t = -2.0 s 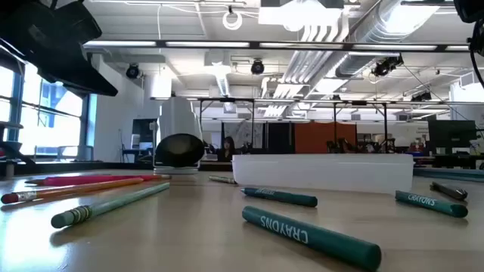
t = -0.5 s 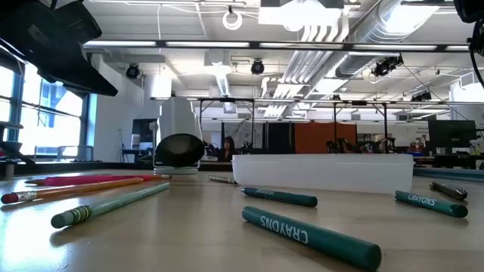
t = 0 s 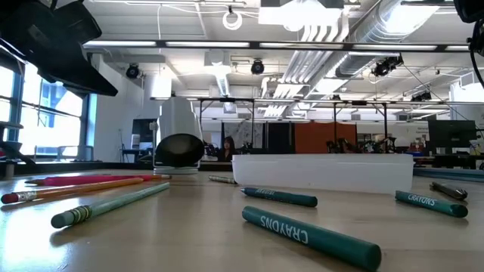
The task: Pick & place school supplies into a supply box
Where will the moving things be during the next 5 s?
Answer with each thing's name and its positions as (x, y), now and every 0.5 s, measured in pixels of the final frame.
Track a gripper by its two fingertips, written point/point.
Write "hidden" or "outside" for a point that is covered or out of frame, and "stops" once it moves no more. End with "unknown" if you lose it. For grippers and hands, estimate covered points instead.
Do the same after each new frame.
robot's left gripper: (115, 91)/(113, 89) (115, 91)/(113, 89) (115, 91)/(113, 89) (115, 91)/(113, 89) (112, 91)/(110, 89) (90, 126)/(87, 125) (95, 148)/(90, 147) (101, 165)/(104, 166) (111, 170)/(121, 169) (105, 177)/(114, 172) (91, 188)/(97, 189)

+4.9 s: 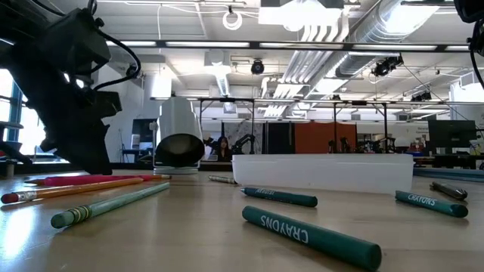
yellow crayon: hidden (82, 175) (121, 154) (215, 132) (278, 131) hidden hidden hidden hidden hidden hidden
robot's left gripper: (92, 186)/(100, 185) (102, 187)/(103, 187) (151, 148)/(153, 148) (254, 72)/(255, 70) (302, 140)/(305, 140) (300, 151)/(306, 151) (282, 90)/(287, 85) (167, 49)/(167, 43) (109, 90)/(111, 87) (107, 96)/(111, 92) (107, 96)/(110, 92)

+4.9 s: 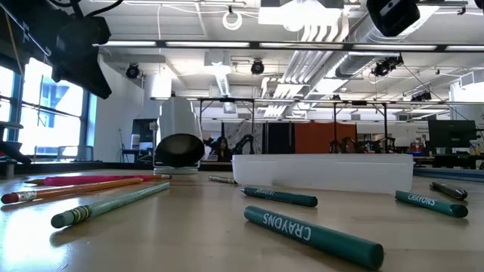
black pen: (448, 190) (448, 190) (448, 190) (448, 190) (448, 190) (448, 190) (448, 190) (448, 190) (447, 192) (437, 190) (378, 91)
translucent white supply box: (323, 172) (323, 172) (323, 172) (323, 172) (323, 172) (323, 172) (323, 172) (323, 172) (323, 172) (312, 172) (308, 172)
robot's right gripper: outside (381, 5)/(381, 5) (460, 105)/(460, 105) (438, 124)/(438, 124) (420, 114)/(420, 114) (439, 137)/(439, 137) (437, 132)/(432, 135) (446, 145)/(426, 147) (464, 207)/(436, 201) (446, 203)/(444, 202) (362, 90)/(360, 91)

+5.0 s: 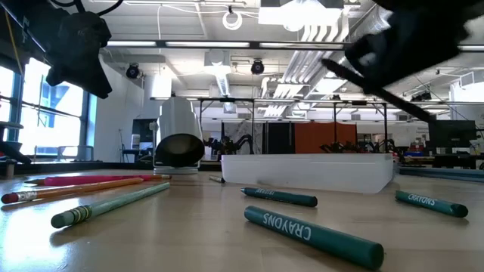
black pen: (378, 91) (325, 127) (293, 149) hidden hidden hidden hidden hidden hidden hidden hidden
translucent white supply box: (308, 172) (308, 172) (315, 172) (325, 170) stops
green crayon: (431, 204) (431, 204) (431, 204) (431, 204) (431, 204) (431, 204) (431, 204) (433, 204) (442, 202) (389, 166) (328, 141)
robot's right gripper: (362, 90)/(360, 91) (279, 112)/(279, 112) (294, 162)/(296, 162) (299, 167)/(303, 165) (266, 131)/(268, 136) (330, 106)/(338, 115) (406, 164)/(422, 170) (401, 184)/(417, 187) (408, 215)/(424, 215) (387, 197)/(389, 197) (316, 129)/(316, 129)

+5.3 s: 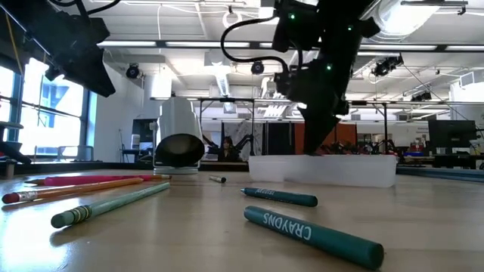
green crayon: (321, 156) (309, 180) stops
yellow pen: hidden hidden hidden hidden hidden hidden hidden (315, 126) (328, 144) hidden hidden
robot's left gripper: (109, 94)/(115, 91) (108, 95)/(113, 92) (103, 111)/(107, 108) (106, 123)/(111, 121) (118, 118)/(123, 116) (117, 118)/(123, 116) (124, 115)/(130, 112) (125, 114)/(131, 111) (120, 117)/(125, 114) (118, 126)/(123, 124) (151, 141)/(156, 137)
robot's right gripper: (307, 154)/(307, 154) (314, 152)/(317, 152) (412, 129)/(416, 132) outside outside outside outside (360, 110)/(360, 110) (325, 149)/(325, 149) (323, 158)/(324, 156) (295, 145)/(298, 143)

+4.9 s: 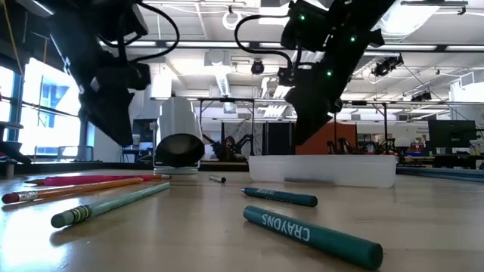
dark crayon with tan wrapper: (217, 179) (217, 179) (214, 179) (209, 179) (206, 178) (209, 178) (210, 155) (214, 120) hidden hidden hidden
robot's left gripper: (131, 145)/(136, 142) (193, 144)/(190, 145) (222, 126)/(215, 128) (229, 168)/(222, 171) (219, 184)/(212, 188) (216, 200)/(216, 201) (208, 166)/(207, 166) (277, 102)/(277, 101) (309, 156)/(311, 155) (218, 74)/(217, 74) (162, 28)/(163, 28)
robot's right gripper: (294, 145)/(298, 143) (296, 146)/(299, 144) (294, 146)/(296, 145) (294, 146)/(296, 145) (294, 146)/(297, 146) (294, 146)/(297, 146) (306, 139)/(309, 139) (321, 74)/(323, 77) (340, 70)/(341, 72) (325, 80)/(328, 83) (273, 124)/(278, 129)

